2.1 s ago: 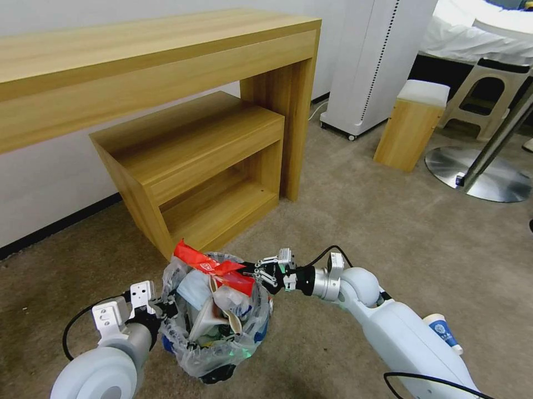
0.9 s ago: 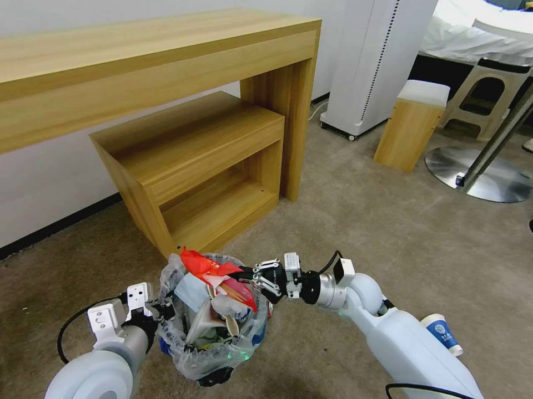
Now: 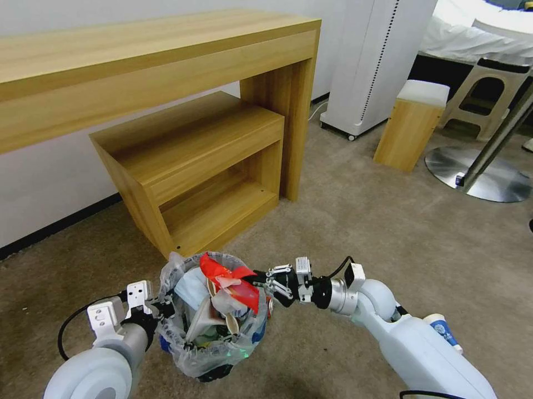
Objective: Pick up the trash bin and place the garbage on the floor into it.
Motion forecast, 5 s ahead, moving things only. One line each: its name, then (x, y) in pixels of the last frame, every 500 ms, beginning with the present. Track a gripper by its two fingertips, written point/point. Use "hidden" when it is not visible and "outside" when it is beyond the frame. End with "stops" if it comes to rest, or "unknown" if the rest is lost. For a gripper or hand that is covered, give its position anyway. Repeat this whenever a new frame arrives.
trash bin with plastic liner: (212, 315) (212, 318) (216, 319) (215, 321) (215, 320) (212, 315) (195, 306) (190, 307) (191, 307) stops
red snack wrapper: (231, 281) (237, 276) (241, 277) (237, 272) (236, 269) (238, 264) (224, 258) (218, 259) (219, 258) stops
robot's left gripper: (172, 293)/(173, 293) (172, 294)/(172, 294) (172, 294)/(172, 294) (173, 296)/(174, 296) (174, 296)/(174, 296) (172, 292)/(172, 292) (151, 285)/(151, 285) (148, 288)/(148, 288) (149, 289)/(149, 288) (154, 289)/(155, 288) (153, 289)/(154, 289)
robot's right gripper: (240, 275)/(240, 275) (247, 267)/(247, 268) (257, 278)/(257, 278) (251, 271)/(251, 271) (251, 246)/(242, 260) (275, 223)/(256, 250) (372, 219)/(339, 232) (386, 238)/(352, 250) (386, 248)/(352, 260) (434, 290)/(396, 299) (421, 309)/(403, 340)

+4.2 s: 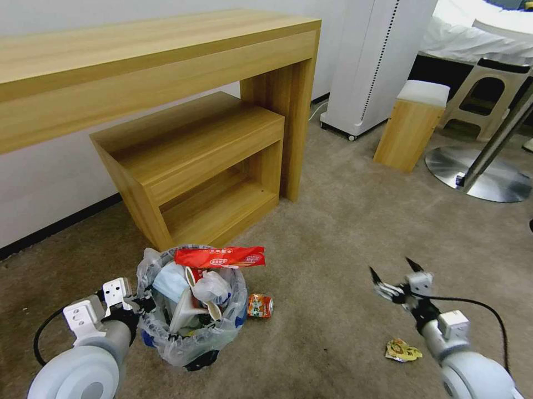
yellow snack wrapper: (402, 351) (402, 351) (402, 351) (402, 351) (402, 351) (402, 351) (402, 350) (402, 348) (399, 340) (392, 322) (356, 290)
robot's right gripper: (407, 259)/(370, 268) (434, 298)/(401, 315) (419, 316)/(409, 351) (405, 327)/(400, 363) (399, 336)/(396, 372) (411, 346)/(407, 381) (409, 350)/(405, 374) (407, 350)/(404, 366) (407, 351)/(406, 352) (405, 341)/(405, 341) (359, 291)/(359, 291)

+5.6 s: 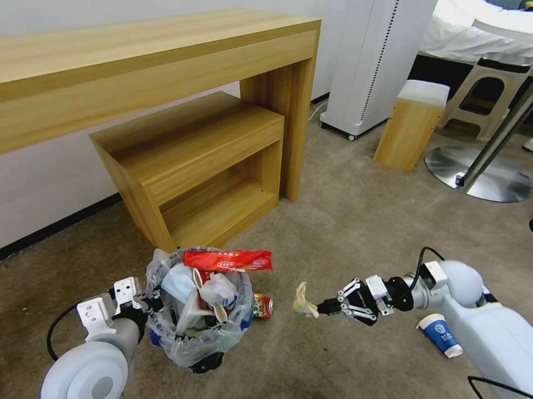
trash bin with plastic liner: (200, 308) (204, 308) (204, 308) (205, 309) (202, 307) (198, 304) (195, 303) stops
red snack wrapper: (227, 260) (232, 261) (232, 260) (234, 261) (232, 259) (227, 257) (223, 255) stops
yellow snack wrapper: (304, 302) (262, 283) (224, 289) (212, 303) (216, 318) (211, 315) (208, 313) (207, 310) (206, 309) (205, 313) (205, 314)
robot's right gripper: (314, 312)/(314, 312) (265, 295)/(265, 295) (235, 301)/(235, 301) (230, 296)/(232, 310) (257, 273)/(262, 310) (353, 268)/(325, 283) (430, 341)/(390, 336) (475, 353)/(432, 351) (502, 362)/(457, 362) (460, 341)/(429, 353) (442, 330)/(417, 347)

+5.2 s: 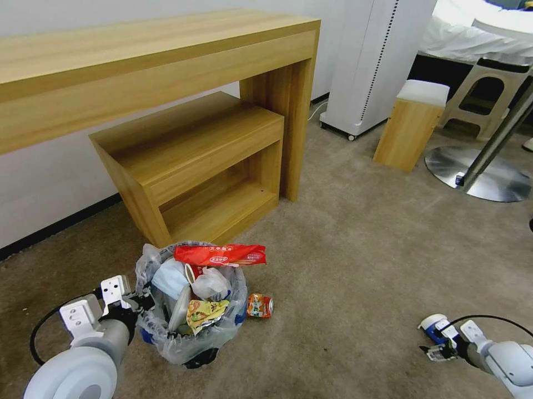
trash bin with plastic liner: (192, 303) (192, 304) (193, 304) (193, 303) (193, 302) (193, 302) (195, 302) (198, 305) (200, 306) (203, 304) (205, 300)
red snack wrapper: (220, 255) (220, 256) (221, 256) (222, 255) (222, 254) (223, 254) (225, 254) (228, 257) (229, 259) (232, 258) (232, 254)
yellow snack wrapper: (206, 314) (206, 315) (207, 315) (206, 314) (206, 313) (208, 313) (209, 314) (212, 316) (213, 317) (216, 315) (217, 311)
blue and white paper cup: (441, 335) (447, 336) (447, 337) (444, 337) (444, 337) (443, 335) (428, 320) (353, 269) (304, 259) (244, 220) (204, 243)
robot's left gripper: (150, 285)/(150, 285) (150, 286)/(151, 285) (151, 286)/(151, 285) (151, 285)/(151, 285) (150, 282)/(151, 282) (151, 282)/(152, 282) (152, 282)/(152, 282) (155, 285)/(156, 285) (160, 286)/(160, 285) (160, 282)/(160, 281) (164, 280)/(165, 280)
robot's right gripper: (448, 332)/(424, 349) (466, 333)/(440, 349) (463, 322)/(437, 339) (467, 331)/(441, 347) (452, 334)/(435, 345) (449, 336)/(446, 338) (436, 319)/(436, 319) (341, 274)/(341, 274) (315, 246)/(315, 246) (242, 222)/(242, 222) (213, 243)/(213, 243)

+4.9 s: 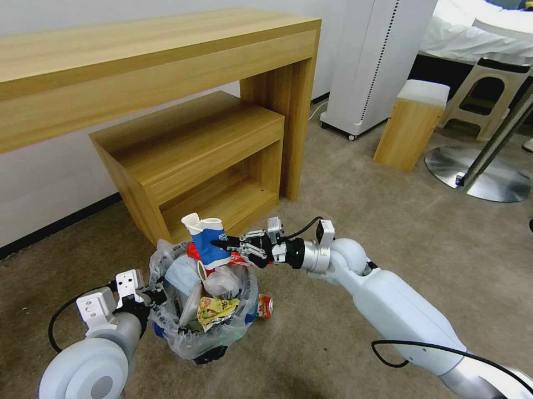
trash bin with plastic liner: (204, 300) (208, 301) (209, 302) (204, 300) (188, 293) (169, 282) stops
red snack wrapper: (231, 254) (236, 254) (238, 254) (232, 253) (217, 247) (198, 236) stops
yellow snack wrapper: (217, 311) (221, 312) (222, 313) (217, 313) (201, 304) (185, 294) (185, 297) stops
blue and white paper cup: (208, 241) (188, 249) (187, 259) (187, 268) (171, 262) (151, 254) stops
crushed orange can: (259, 306) (259, 306) (259, 306) (259, 306) (259, 306) (259, 306) (259, 306) (259, 306) (259, 306) (270, 306) (284, 306)
robot's left gripper: (163, 280)/(163, 280) (167, 280)/(167, 280) (168, 281)/(169, 280) (162, 279)/(163, 279) (147, 275)/(147, 275) (125, 267)/(126, 267) stops
robot's right gripper: (214, 243)/(214, 243) (194, 252)/(194, 252) (197, 250)/(194, 262) (226, 228)/(218, 258) (296, 215)/(276, 239) (346, 226)/(316, 239) (375, 231)/(340, 238) (370, 231)/(336, 238) stops

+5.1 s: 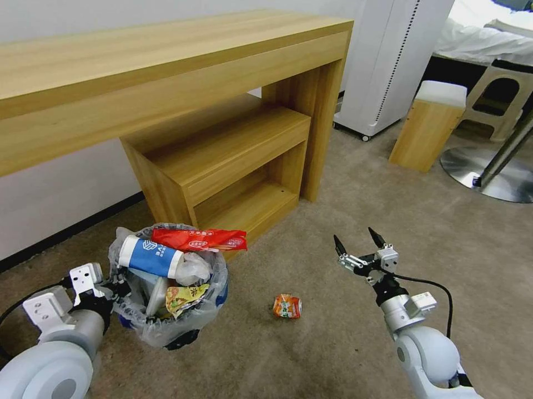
trash bin with plastic liner: (169, 285) (169, 284) (168, 288) (170, 293) (172, 294) (173, 295) (174, 295) (175, 295) (176, 296) (179, 298) (194, 308)
red snack wrapper: (199, 239) (199, 239) (198, 244) (201, 248) (203, 249) (205, 250) (205, 251) (206, 251) (206, 252) (209, 253) (221, 262)
yellow snack wrapper: (185, 298) (186, 297) (184, 301) (186, 305) (188, 306) (190, 307) (190, 308) (191, 309) (191, 309) (194, 310) (207, 320)
blue and white paper cup: (151, 257) (152, 256) (151, 260) (153, 264) (156, 265) (157, 265) (158, 266) (159, 266) (160, 267) (163, 268) (179, 276)
crushed orange can: (287, 306) (287, 306) (290, 321) (290, 321) (290, 321) (289, 321) (288, 321) (288, 321) (291, 320) (283, 284) (250, 297)
robot's left gripper: (125, 270)/(126, 270) (126, 269)/(126, 269) (125, 274)/(125, 273) (126, 277)/(127, 277) (129, 277)/(130, 277) (132, 279)/(132, 279) (132, 279)/(133, 279) (132, 278)/(132, 278) (132, 279)/(133, 279) (132, 278)/(132, 278) (156, 291)/(157, 290)
robot's right gripper: (369, 230)/(335, 237) (367, 231)/(333, 238) (357, 239)/(324, 246) (336, 276)/(306, 282) (326, 286)/(299, 293) (314, 307)/(287, 308) (309, 319)/(283, 317) (300, 322)/(287, 321) (301, 322)/(299, 322) (298, 287)/(296, 287) (261, 287)/(260, 289)

